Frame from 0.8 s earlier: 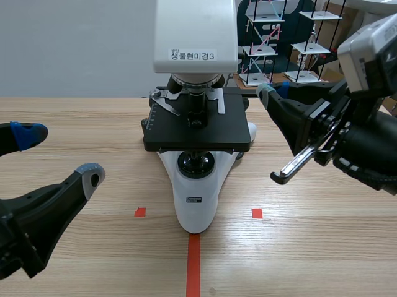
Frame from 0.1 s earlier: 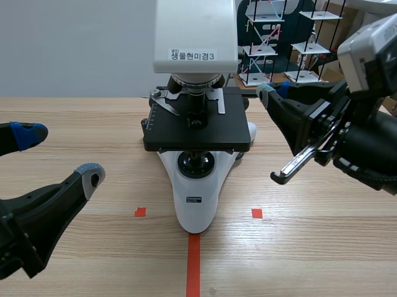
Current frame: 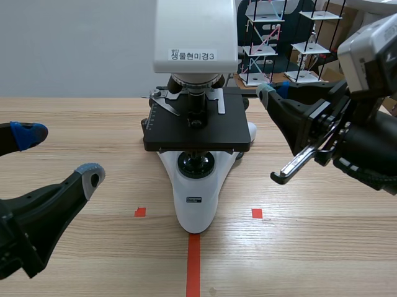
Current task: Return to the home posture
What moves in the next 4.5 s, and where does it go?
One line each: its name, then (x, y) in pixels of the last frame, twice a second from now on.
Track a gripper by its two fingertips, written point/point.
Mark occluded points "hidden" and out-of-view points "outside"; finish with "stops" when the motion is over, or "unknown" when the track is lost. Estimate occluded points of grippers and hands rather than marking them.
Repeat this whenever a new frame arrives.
right gripper: (272, 89)/(261, 88) (292, 102)/(264, 120) (321, 117)/(276, 150) (379, 135)/(323, 174) (388, 135)/(329, 177) stops

